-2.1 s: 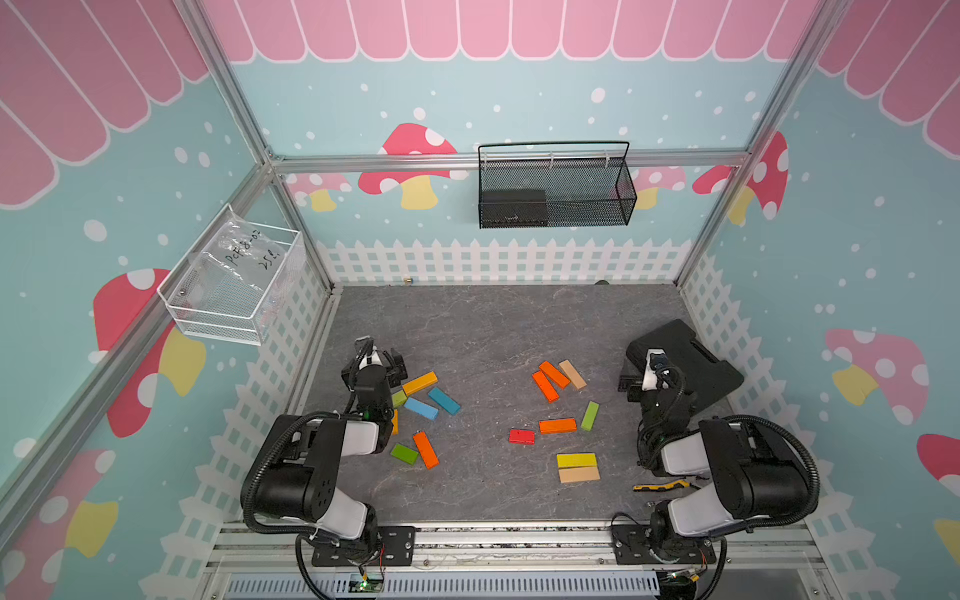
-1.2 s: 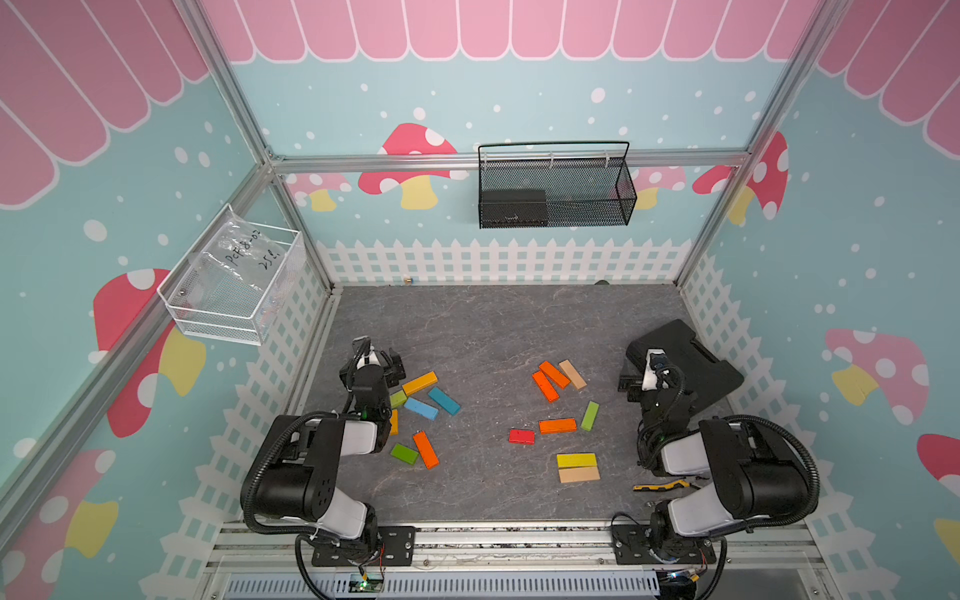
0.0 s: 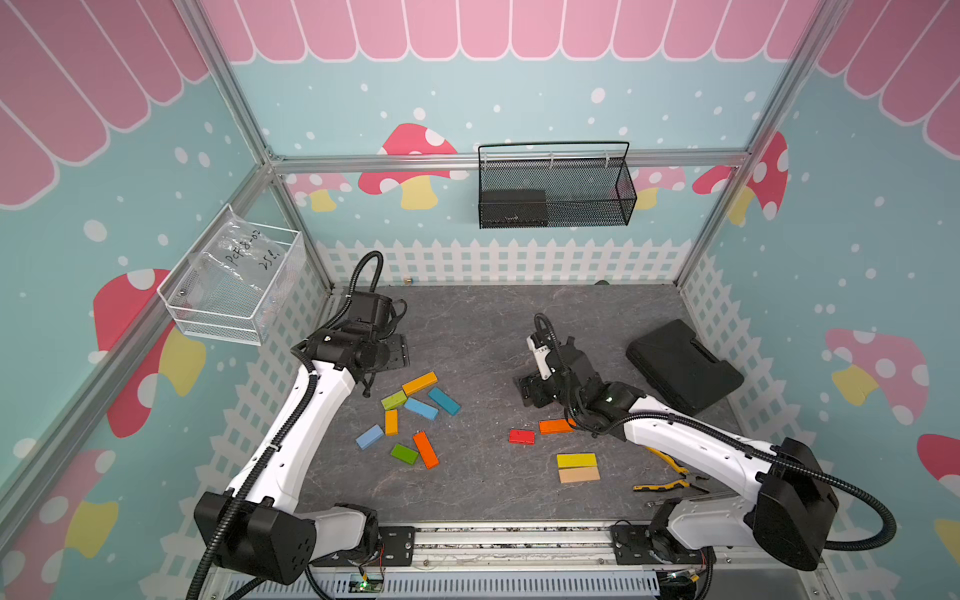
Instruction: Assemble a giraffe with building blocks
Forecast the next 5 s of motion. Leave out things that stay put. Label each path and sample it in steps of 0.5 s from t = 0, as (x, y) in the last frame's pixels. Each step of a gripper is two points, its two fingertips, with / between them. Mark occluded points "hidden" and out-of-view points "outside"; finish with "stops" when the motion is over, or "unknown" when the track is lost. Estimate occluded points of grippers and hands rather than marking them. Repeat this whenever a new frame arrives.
robot's left gripper: (370, 358)/(402, 353) (367, 407)/(393, 392) (373, 411)/(399, 388) (377, 409)/(400, 391) (384, 407)/(409, 391) (377, 412)/(402, 395) (382, 414)/(408, 399) (377, 414)/(404, 399) (378, 411)/(402, 399) (379, 409)/(400, 400) (384, 374)/(406, 366)
robot's right gripper: (515, 378)/(545, 365) (503, 400)/(532, 382) stops

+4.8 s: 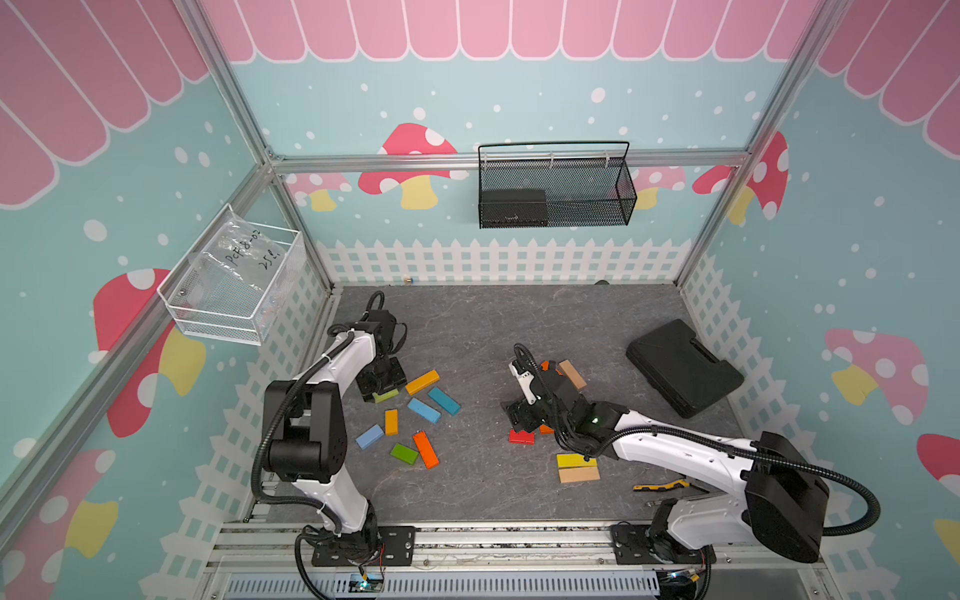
light green block: (386, 394) hidden (466, 360) (458, 361) (458, 361) hidden hidden hidden hidden (458, 361) (458, 361)
teal block: (444, 400) (444, 400) (444, 400) (444, 400) (444, 400) (444, 400) (444, 400) (444, 400) (444, 400) (471, 376) (483, 376)
robot's left gripper: (376, 399)/(397, 390) (449, 342)/(471, 340) (456, 361)/(476, 362) (447, 364)/(468, 364) (441, 361)/(471, 361) (380, 330)/(419, 315) (348, 368)/(384, 344) stops
robot's right gripper: (502, 404)/(530, 386) (505, 403)/(533, 386) (506, 403)/(535, 385) (506, 405)/(534, 387) (504, 400)/(534, 383) (458, 379)/(484, 361) (431, 393)/(453, 374) (433, 400)/(450, 385) (439, 397)/(447, 391) (464, 367)/(474, 365) (477, 367)/(487, 367)

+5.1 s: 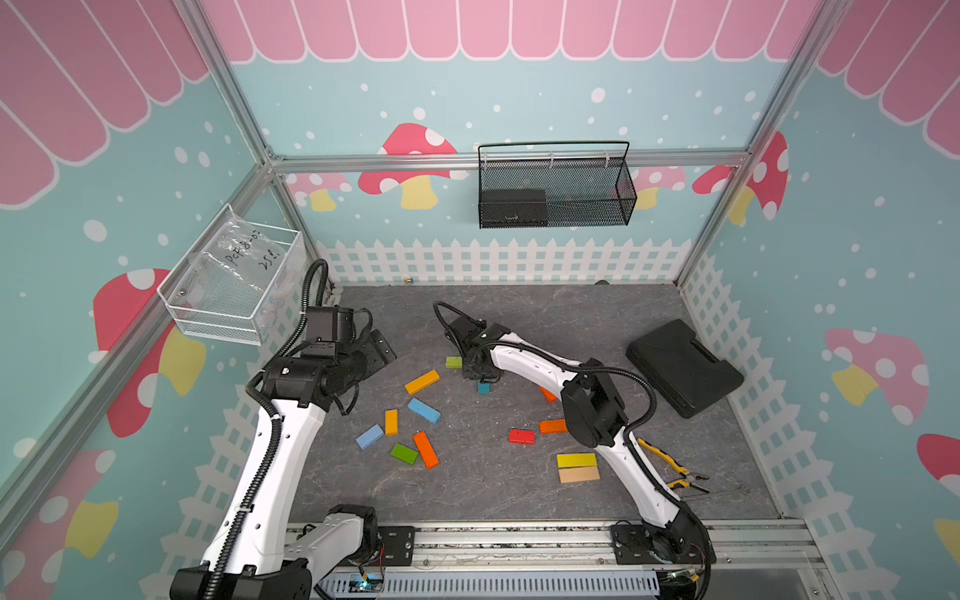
robot's left gripper: (353, 370)/(388, 347) (353, 370)/(388, 348) (353, 370)/(388, 348) (352, 370)/(387, 348) (353, 369)/(387, 347) (353, 369)/(387, 347) (352, 369)/(387, 347) (355, 368)/(390, 347) (380, 381)/(412, 378) (398, 380)/(420, 387) (407, 377)/(429, 385)
robot's right gripper: (478, 370)/(487, 370) (470, 375)/(493, 375) (471, 382)/(481, 382) (467, 376)/(477, 376) (465, 374)/(476, 374) (459, 377)/(475, 377) (457, 377)/(478, 376) (459, 350)/(486, 349) (504, 362)/(532, 356) (532, 372)/(559, 367) (535, 373)/(562, 368)

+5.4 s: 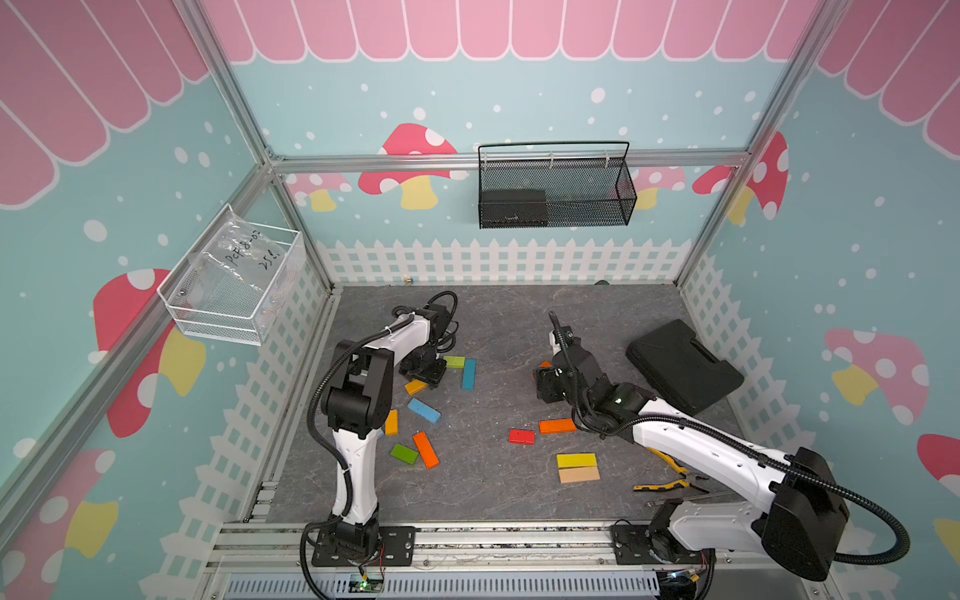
long yellow-orange block: (422, 382) (423, 384) (429, 372) (458, 417) (471, 426) (468, 420) (466, 415) (465, 409) stops
robot's left gripper: (412, 380)/(432, 387) (417, 387)/(427, 390) (415, 371)/(424, 374) (453, 420)/(463, 422) (465, 431)/(475, 432) (465, 419)/(474, 420) (459, 415)/(469, 416) (460, 412)/(471, 412) stops

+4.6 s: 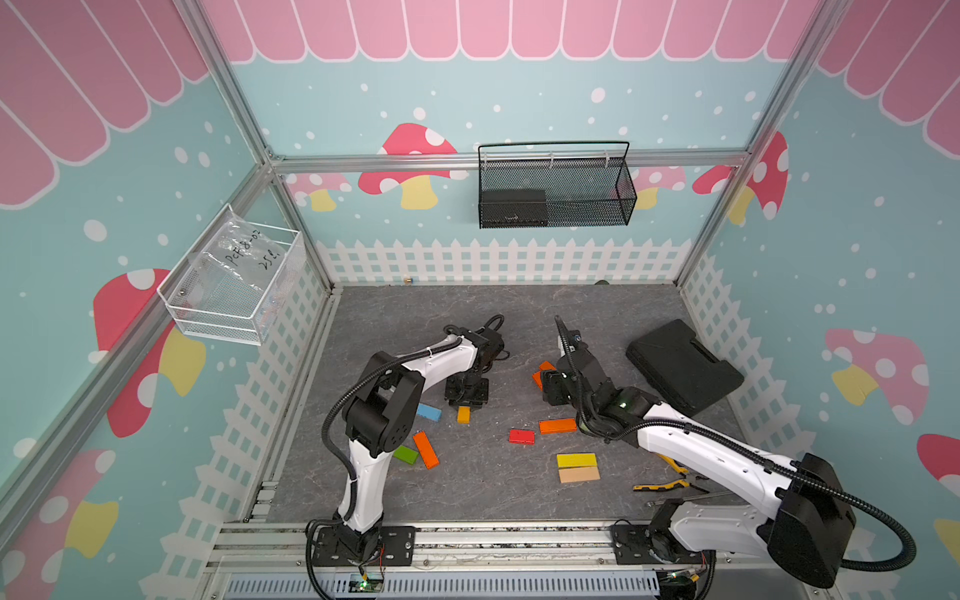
long orange block: (426, 449) (426, 449) (426, 449) (426, 449) (426, 449) hidden hidden hidden hidden (428, 446) (438, 430)
robot's left gripper: (458, 409)/(472, 410) (459, 406)/(473, 407) (459, 405)/(473, 406) (443, 383)/(480, 386) (375, 353)/(417, 342) (345, 359)/(388, 340) stops
robot's right gripper: (542, 374)/(568, 371) (542, 374)/(568, 371) (542, 374)/(568, 371) (541, 373)/(568, 370) (502, 386)/(527, 380) (411, 448)/(436, 433) (411, 453)/(435, 439) (418, 444)/(441, 432) (412, 443)/(434, 432) (420, 444)/(426, 440) (434, 420)/(444, 417)

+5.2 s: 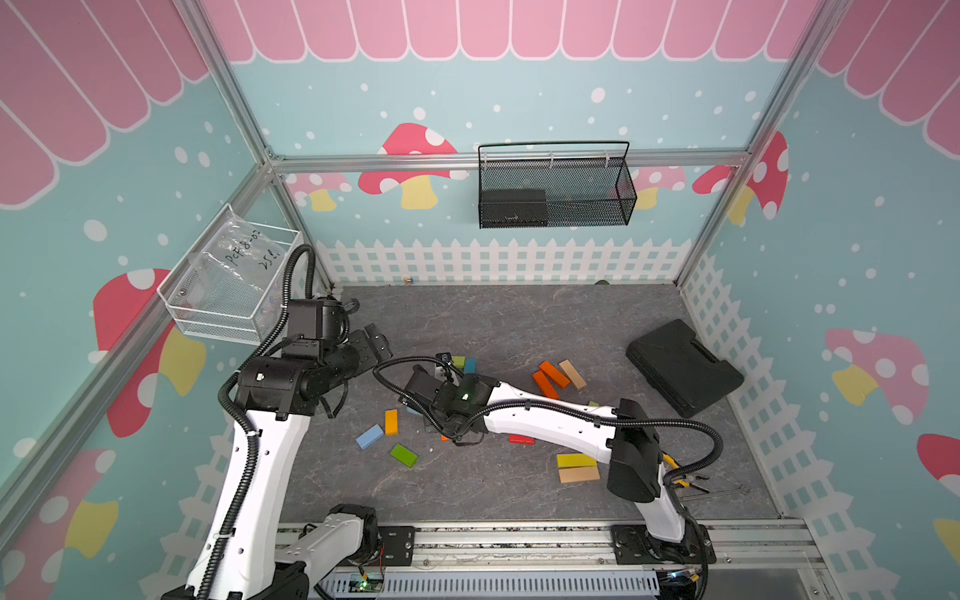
long orange block: (442, 424) (460, 429) (462, 438) stops
robot's left gripper: (346, 362)/(385, 341) (345, 363)/(384, 342) (345, 367)/(384, 346) (345, 367)/(383, 346) (344, 367)/(383, 346) (343, 368)/(382, 346) (343, 368)/(381, 346) (341, 368)/(380, 346) (341, 368)/(379, 346) (341, 367)/(379, 345) (326, 348)/(365, 324)
robot's right gripper: (439, 410)/(450, 409) (453, 416)/(464, 416) (460, 431)/(469, 432) (459, 436)/(468, 437) (459, 433)/(468, 434) (455, 431)/(473, 433) (457, 430)/(468, 431) (458, 428)/(469, 429) (455, 427)/(473, 428) (443, 412)/(473, 407) (429, 392)/(446, 370)

